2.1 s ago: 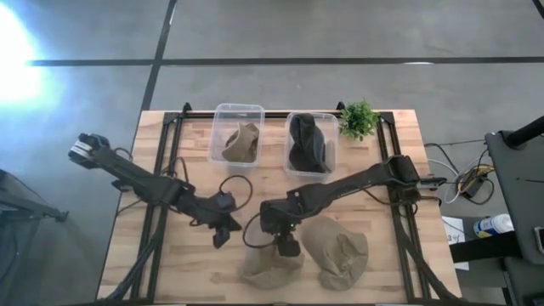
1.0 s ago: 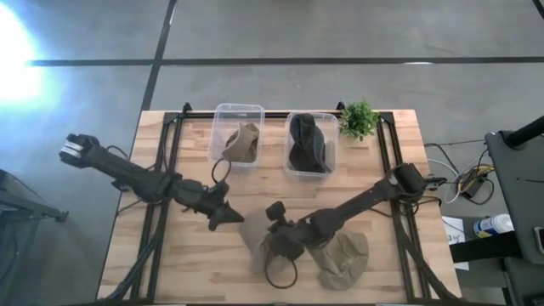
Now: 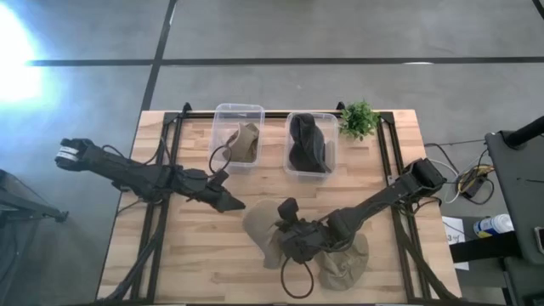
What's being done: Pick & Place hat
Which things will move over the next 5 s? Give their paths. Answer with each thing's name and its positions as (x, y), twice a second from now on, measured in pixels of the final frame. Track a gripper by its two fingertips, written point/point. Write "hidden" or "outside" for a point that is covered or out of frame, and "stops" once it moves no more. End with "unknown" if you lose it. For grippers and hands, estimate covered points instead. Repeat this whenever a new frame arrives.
khaki cap: (269, 234) (269, 233) (269, 231) (269, 230) (268, 231) (268, 233) (266, 229) (263, 224) (260, 207) (239, 129) (239, 134)
robot's left gripper: (243, 203)/(245, 205) (253, 206)/(254, 208) (254, 207)/(255, 209) (254, 205)/(255, 207) (253, 205)/(255, 206) (252, 203)/(254, 204) (253, 206)/(254, 207) (255, 209)/(256, 209) (254, 196)/(254, 196) (222, 128)/(222, 128) (235, 138)/(235, 138)
robot's right gripper: (276, 224)/(276, 224) (275, 225)/(275, 225) (275, 224)/(275, 224) (275, 224)/(275, 224) (275, 224)/(275, 224) (275, 222)/(275, 222) (273, 220)/(273, 220) (269, 213)/(269, 213) (277, 198)/(277, 190) (303, 160)/(309, 149) (307, 162)/(314, 152)

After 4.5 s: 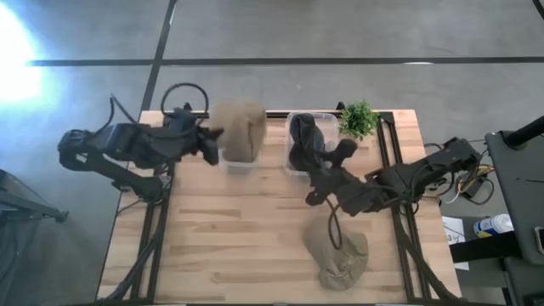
khaki cap: (239, 129) (239, 134) (238, 139) stops
khaki cap: (337, 252) (337, 252) (337, 252) (337, 252) (337, 252) (337, 252) (335, 253) (327, 253) (319, 254) (314, 253) (312, 251)
robot's left gripper: (222, 128)/(222, 128) (235, 138)/(235, 138) (230, 130)/(231, 131) (243, 134)/(243, 134) (240, 135)/(245, 138) (231, 125)/(238, 130) (270, 198)/(272, 205) (283, 222)/(287, 228) (292, 218)/(298, 223) (284, 219)/(290, 224) (285, 229)/(290, 232)
robot's right gripper: (303, 160)/(309, 149) (307, 162)/(314, 152) (307, 163)/(313, 153) (306, 164)/(313, 154) (310, 189)/(315, 178) (321, 212)/(325, 202) (340, 242)/(346, 235) (337, 244)/(344, 239) (321, 245)/(326, 238) (313, 249)/(317, 241) (310, 244)/(315, 237)

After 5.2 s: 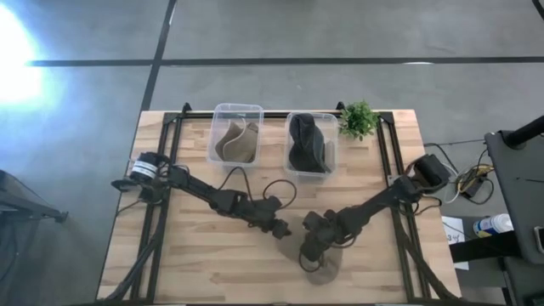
khaki cap: (310, 249) (300, 238) (288, 207) (247, 127) (247, 131) (245, 135) (242, 138) (240, 141) stops
robot's left gripper: (286, 230)/(291, 233) (289, 232)/(289, 232) (275, 208)/(275, 208) (243, 138)/(243, 138) (238, 142)/(238, 142) (235, 142)/(235, 142) (239, 142)/(240, 142) (241, 146)/(241, 146) (241, 134)/(247, 137) (232, 131)/(240, 137) (240, 156)/(240, 167)
robot's right gripper: (307, 241)/(312, 234) (297, 238)/(301, 230) (308, 217)/(313, 207) (314, 197)/(320, 188) (316, 199)/(323, 190) (317, 199)/(324, 191) (318, 199)/(325, 191) (318, 199)/(324, 191) (318, 199)/(324, 191) (317, 204)/(323, 195) (306, 194)/(307, 187)

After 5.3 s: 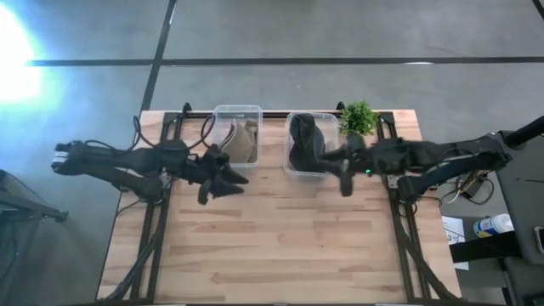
robot's left gripper: (246, 181)/(242, 190) (223, 182)/(214, 191) (219, 176)/(212, 184) (222, 188)/(218, 193) (216, 193)/(211, 199) (213, 191)/(208, 202) (215, 184)/(211, 196) stops
robot's right gripper: (315, 167)/(316, 161) (340, 178)/(338, 173) (343, 176)/(343, 171) (339, 192)/(339, 186) stops

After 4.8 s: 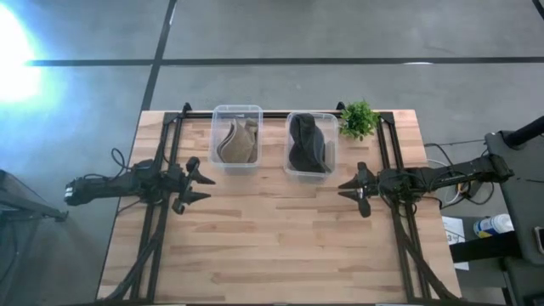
robot's right gripper: (338, 193)/(338, 188) (338, 193)/(338, 188) (343, 187)/(342, 182) stops

